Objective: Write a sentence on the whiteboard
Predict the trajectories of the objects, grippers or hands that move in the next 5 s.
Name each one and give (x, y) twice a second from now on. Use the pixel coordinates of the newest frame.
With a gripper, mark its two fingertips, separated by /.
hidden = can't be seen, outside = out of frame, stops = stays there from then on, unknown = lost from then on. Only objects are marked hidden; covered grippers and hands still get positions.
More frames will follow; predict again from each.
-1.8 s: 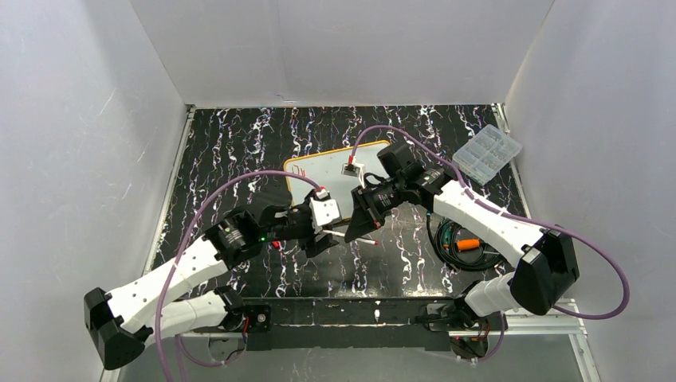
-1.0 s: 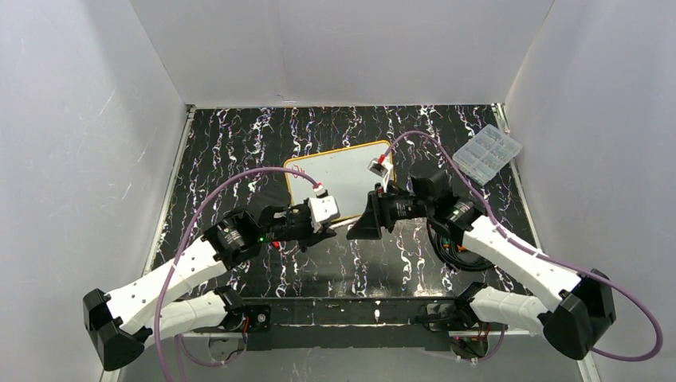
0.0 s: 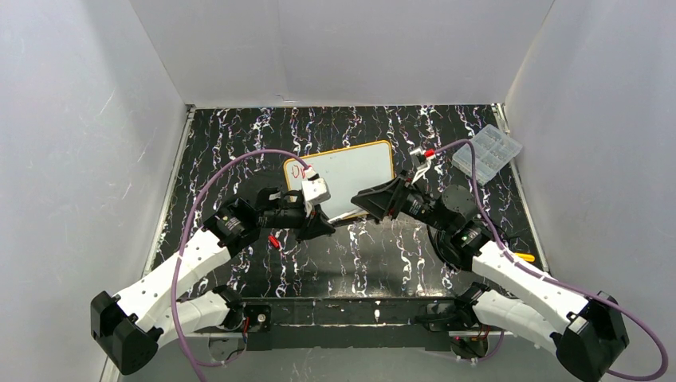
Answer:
white marker with red tip: (348, 214) (347, 225) (347, 236) (347, 234) (349, 210) (338, 193) (323, 187) (323, 186) (330, 186) stops
robot's left gripper: (335, 227)/(336, 230) (328, 235)/(329, 237) (336, 249)/(336, 251) (330, 223)/(339, 253) (283, 177)/(307, 186) (280, 185)/(295, 185) (286, 188)/(292, 188) (290, 188)/(295, 188) stops
robot's right gripper: (352, 197)/(358, 192) (346, 220)/(351, 213) (351, 247)/(352, 244) (351, 238)/(352, 237) (352, 214)/(354, 213) (341, 203)/(344, 202) (320, 191)/(322, 190) (324, 192)/(327, 190) (332, 193)/(334, 191) stops

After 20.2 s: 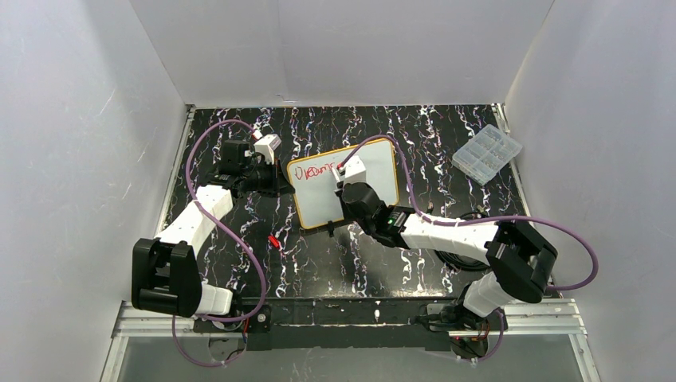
white marker with red tip: (339, 187) (343, 189) (342, 191) (351, 183) (358, 180) (356, 181) (355, 184) (357, 184) (359, 179) (359, 181) (360, 186)
robot's right gripper: (342, 195)/(345, 194) (347, 199)/(350, 198) (345, 202)/(348, 201) (352, 193)/(355, 192) (359, 193)/(362, 192) (359, 194)/(362, 192) (358, 192)/(361, 191) (359, 198)/(362, 197) (361, 190)/(364, 189) (360, 193)/(363, 192) (363, 198)/(366, 197)

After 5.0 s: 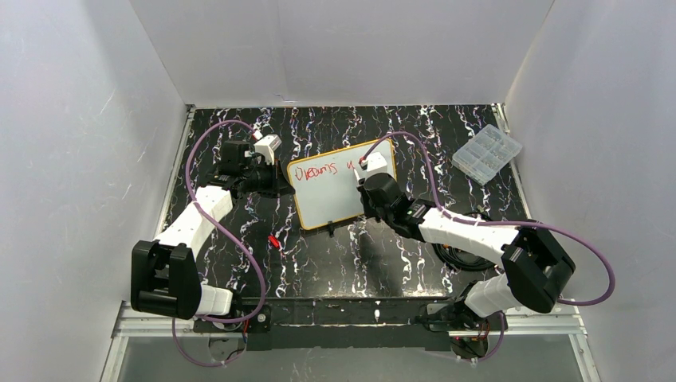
white marker with red tip: (360, 186) (362, 179) (364, 178) (363, 181) (365, 183) (366, 183) (365, 181) (365, 179) (370, 176) stops
robot's right gripper: (363, 198)/(366, 197) (364, 189)/(367, 188) (367, 190)/(370, 189) (366, 193)/(369, 192) (368, 196)/(371, 195) (370, 195)/(373, 194) (369, 193)/(372, 192) (367, 191)/(370, 190) (372, 187)/(375, 186) stops

